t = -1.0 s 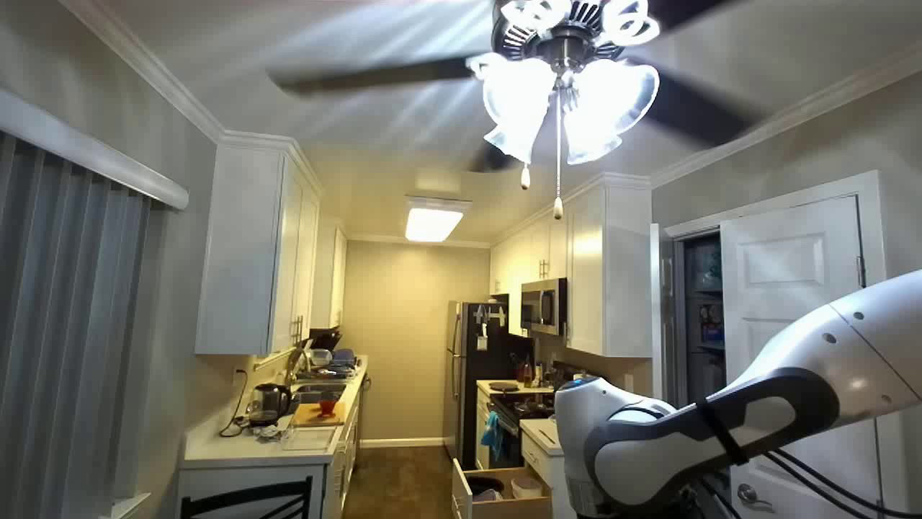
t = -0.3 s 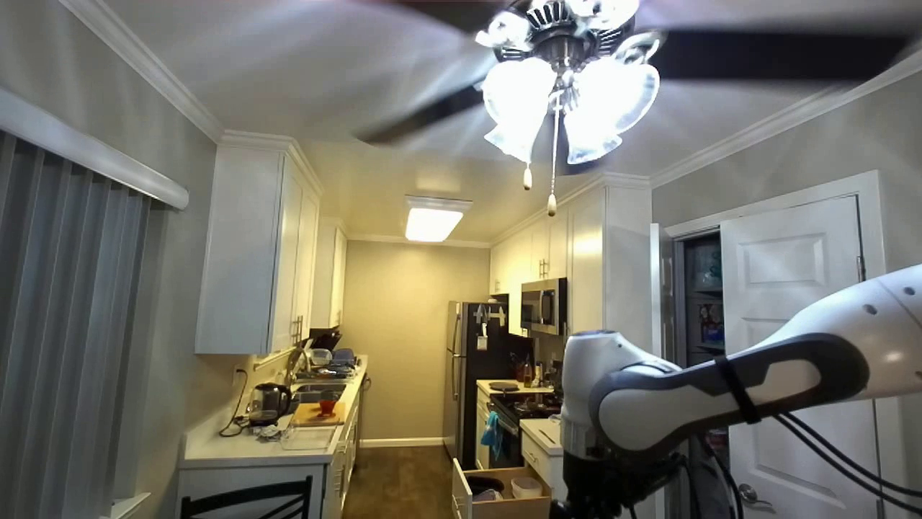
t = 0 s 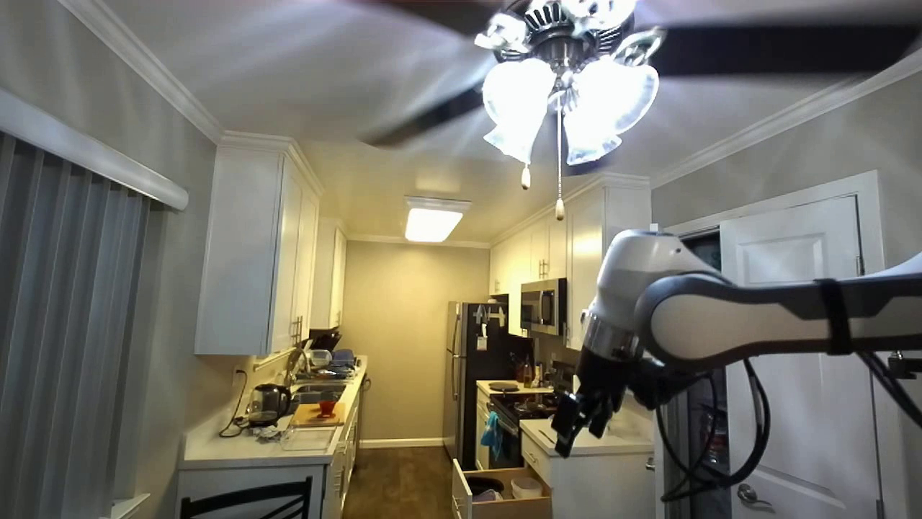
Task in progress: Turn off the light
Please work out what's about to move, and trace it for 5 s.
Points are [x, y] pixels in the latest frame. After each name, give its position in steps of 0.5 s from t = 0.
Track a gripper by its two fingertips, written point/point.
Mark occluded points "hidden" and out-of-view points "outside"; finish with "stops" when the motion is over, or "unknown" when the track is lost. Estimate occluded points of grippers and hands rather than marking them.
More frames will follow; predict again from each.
gripper: [595, 438]/[563, 455] [583, 294]/[554, 306] [553, 220]/[520, 226] [552, 200]/[518, 203] [569, 196]/[533, 200] [604, 184]/[565, 189] [589, 205]/[550, 211] [577, 208]/[544, 209] [564, 207]/[550, 207] [563, 206]/[556, 206] [565, 214]/[558, 215]

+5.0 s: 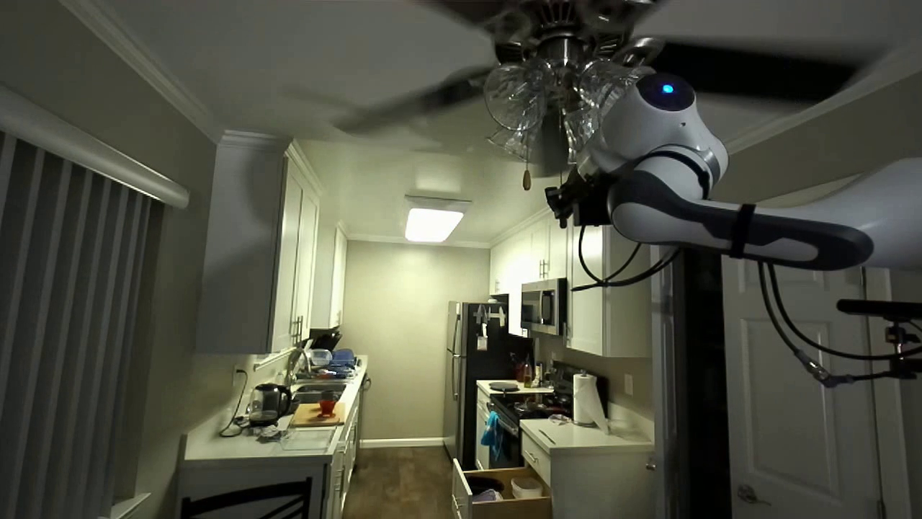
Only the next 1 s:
gripper: [565, 214]/[558, 215] [568, 215]/[553, 215] [575, 237]/[542, 240]

